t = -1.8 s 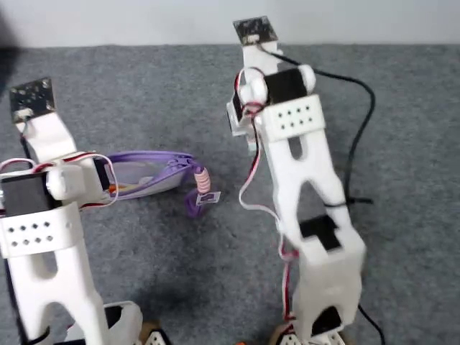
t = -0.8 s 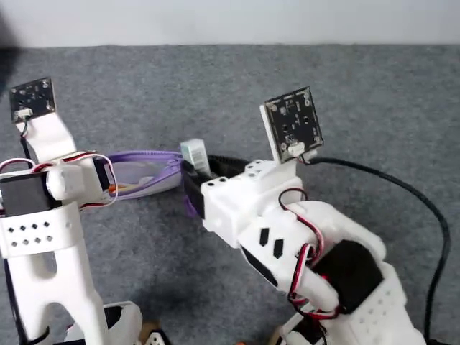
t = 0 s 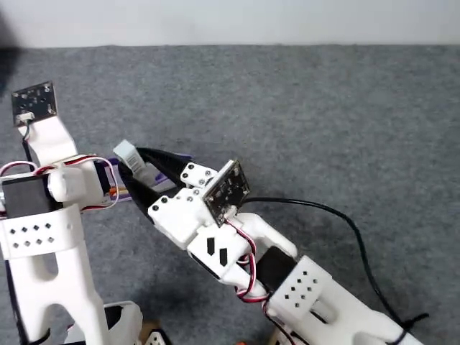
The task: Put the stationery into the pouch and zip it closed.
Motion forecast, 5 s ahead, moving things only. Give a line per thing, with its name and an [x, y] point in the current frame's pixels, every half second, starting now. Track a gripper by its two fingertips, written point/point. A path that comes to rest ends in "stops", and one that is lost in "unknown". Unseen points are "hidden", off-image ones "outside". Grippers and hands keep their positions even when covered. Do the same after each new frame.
purple mesh zipper pouch: [139, 177] [139, 178] [139, 178] [140, 177] [140, 177] [140, 177] [150, 190] [159, 192] [165, 176] [171, 159] [181, 156]
pale green eraser: [130, 158] [126, 165] [147, 184] [146, 184] [145, 184] [144, 184] [149, 194] [156, 197] [167, 189] [177, 181] [190, 179]
green and white glue stick: hidden hidden hidden hidden hidden hidden hidden [175, 184] [186, 175] [196, 167] [211, 170]
orange-capped pen: [133, 188] [133, 189] [133, 189] [133, 189] [133, 189] [133, 188] [142, 196] [152, 197] [164, 190] [176, 184] [190, 185]
beige pen: [135, 187] hidden hidden hidden hidden hidden hidden [154, 194] [164, 189] [175, 185] [187, 186]
left gripper: [88, 177]/[96, 175] [88, 177]/[96, 175] [89, 177]/[96, 175] [89, 177]/[96, 175] [89, 177]/[96, 175] [88, 177]/[96, 175] [76, 178]/[112, 170] [77, 181]/[126, 170] [100, 185]/[135, 180] [123, 189]/[145, 189] [148, 197]/[160, 201]
right gripper: [119, 163]/[137, 149] [116, 170]/[132, 155] [137, 184]/[163, 152] [158, 180]/[179, 157] [178, 176]/[196, 161] [198, 172]/[212, 165] [199, 168]/[213, 156] [200, 155]/[214, 139] [199, 126]/[215, 113] [199, 98]/[215, 86] [205, 91]/[221, 79]

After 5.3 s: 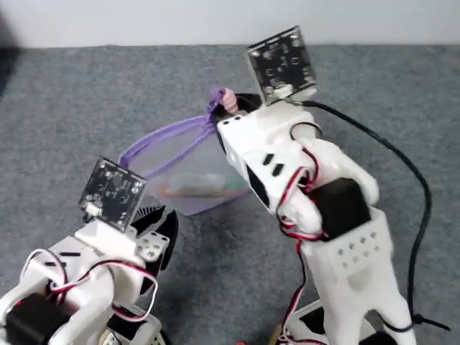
purple mesh zipper pouch: [190, 165] [215, 183] [243, 203] [263, 201] [275, 200] [269, 201] [260, 202] [272, 208] [269, 211] [259, 208] [252, 204]
pale green eraser: [201, 184] [213, 207] [229, 231] [238, 231] [243, 231] [239, 232] [234, 233] hidden hidden hidden hidden
green and white glue stick: [224, 183] [233, 215] [241, 247] [248, 243] [252, 241] [249, 243] [244, 246] [275, 261] hidden hidden hidden
orange-capped pen: [200, 192] [209, 207] [221, 224] [233, 217] [240, 211] [236, 212] [230, 214] [255, 226] hidden hidden hidden
beige pen: [197, 192] [208, 204] [221, 217] [238, 212] [248, 209] [244, 209] [236, 211] [258, 219] [267, 217] hidden hidden
white pen: hidden hidden hidden hidden [245, 205] [241, 206] [234, 208] hidden hidden hidden hidden
left gripper: [165, 206]/[175, 210] [180, 185]/[190, 189] [199, 165]/[210, 167] [215, 175]/[234, 183] [236, 193]/[259, 207] [254, 212]/[277, 230] [242, 200]/[266, 216] [227, 194]/[259, 214] [206, 180]/[244, 196] [199, 175]/[238, 191] [198, 178]/[237, 196]
right gripper: [213, 105]/[231, 94] [247, 144]/[264, 135] [282, 187]/[296, 180] [303, 213]/[315, 206] [314, 227]/[325, 221] [305, 220]/[317, 213] [296, 212]/[309, 204] [297, 197]/[312, 183] [279, 195]/[294, 174] [264, 194]/[278, 172] [255, 187]/[268, 165]

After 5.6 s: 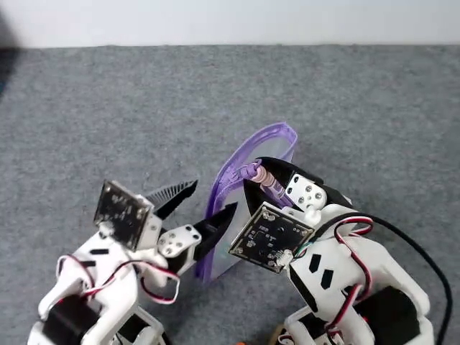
purple mesh zipper pouch: [243, 200] [239, 195] [242, 195] [247, 197] [274, 169] [261, 176] [248, 185] [236, 194] [228, 202] [224, 206] [220, 209]
pale green eraser: hidden [230, 229] [236, 229] [239, 230] [248, 201] [243, 199] [238, 206] hidden hidden hidden [214, 237]
green and white glue stick: hidden hidden hidden hidden [237, 178] [231, 185] [221, 193] hidden hidden hidden hidden
orange-capped pen: hidden hidden hidden hidden [272, 188] hidden [248, 206] hidden hidden hidden hidden
beige pen: hidden hidden hidden hidden [266, 182] hidden [248, 201] hidden hidden hidden hidden
white pen: hidden hidden hidden hidden [280, 195] hidden [257, 216] hidden hidden hidden hidden
left gripper: [198, 180]/[237, 203] [207, 168]/[228, 180] [220, 176]/[227, 181] [221, 191]/[229, 195] [211, 203]/[216, 206] [192, 194]/[221, 208] [175, 184]/[218, 202] [160, 177]/[205, 194] [165, 181]/[202, 194] [182, 191]/[206, 201] [199, 201]/[209, 207]
right gripper: [244, 179]/[257, 157] [244, 176]/[256, 157] [264, 161]/[276, 146] [292, 147]/[304, 135] [311, 140]/[322, 130] [276, 160]/[286, 147] [263, 178]/[273, 163] [254, 192]/[262, 176] [252, 190]/[260, 175] [263, 175]/[271, 164] [275, 160]/[282, 154]

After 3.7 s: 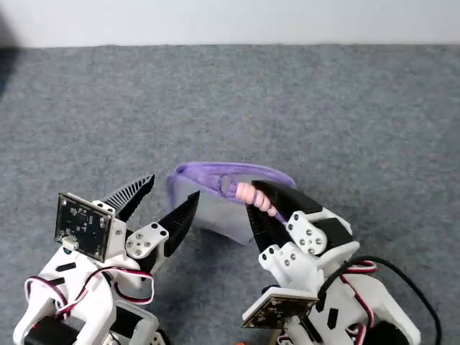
purple mesh zipper pouch: [230, 200] [226, 203] [222, 207] [219, 210] [219, 209] [219, 208] [219, 208] [219, 208] [217, 207] [211, 206] [208, 205]
left gripper: [155, 175]/[200, 190] [171, 185]/[203, 197] [188, 195]/[207, 203] [202, 203]/[210, 208] [200, 202]/[208, 207] [200, 202]/[208, 207] [200, 202]/[208, 207] [200, 202]/[208, 207] [197, 200]/[205, 205] [189, 196]/[197, 200] [186, 194]/[194, 198]
right gripper: [246, 199]/[253, 181] [257, 184]/[264, 171] [268, 169]/[276, 160] [279, 160]/[288, 153] [291, 174]/[307, 162] [270, 200]/[290, 179] [237, 232]/[259, 204] [249, 255]/[273, 228] [242, 257]/[270, 240] [222, 238]/[253, 217] [202, 215]/[233, 196]

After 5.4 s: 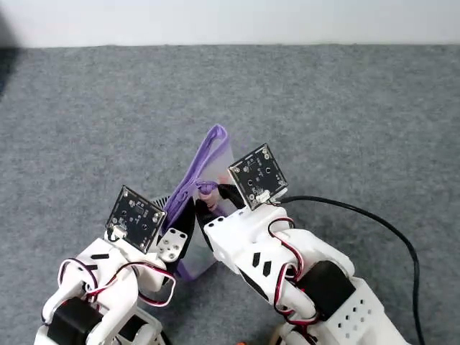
purple mesh zipper pouch: [208, 204] [210, 205] [213, 200] [218, 195] [224, 176] [235, 162] [246, 162] [250, 168] [255, 174] stops
pale green eraser: [208, 237] [207, 236] [208, 231] [210, 227] [216, 207] [217, 193] [215, 193] [219, 193] [223, 193] stops
green and white glue stick: hidden [201, 248] [202, 244] [204, 239] [202, 216] [204, 191] [209, 179] [213, 180] [217, 180] stops
orange-capped pen: [214, 214] [214, 213] [216, 208] [222, 204] [230, 191] [234, 183] [233, 186] [237, 188] [241, 190] stops
beige pen: [214, 216] [212, 214] [214, 211] [218, 206] [225, 189] [230, 177] [231, 179] [235, 182] [238, 185] stops
white pen: hidden [223, 212] [226, 208] [231, 204] [239, 192] [246, 182] [249, 182] [251, 189] [253, 196] stops
left gripper: [185, 193]/[193, 197] [187, 193]/[195, 196] [189, 193]/[197, 196] [191, 193]/[199, 196] [176, 190]/[203, 197] [156, 184]/[196, 193] [145, 185]/[179, 190] [148, 197]/[171, 198] [151, 208]/[163, 207] [154, 223]/[161, 221] [154, 229]/[161, 228]
right gripper: [197, 200]/[218, 185] [217, 170]/[232, 154] [247, 125]/[264, 111] [271, 109]/[288, 96] [289, 115]/[307, 106] [301, 129]/[319, 123] [305, 152]/[321, 146] [307, 181]/[322, 176] [309, 209]/[323, 206] [306, 233]/[318, 230] [304, 241]/[315, 238]

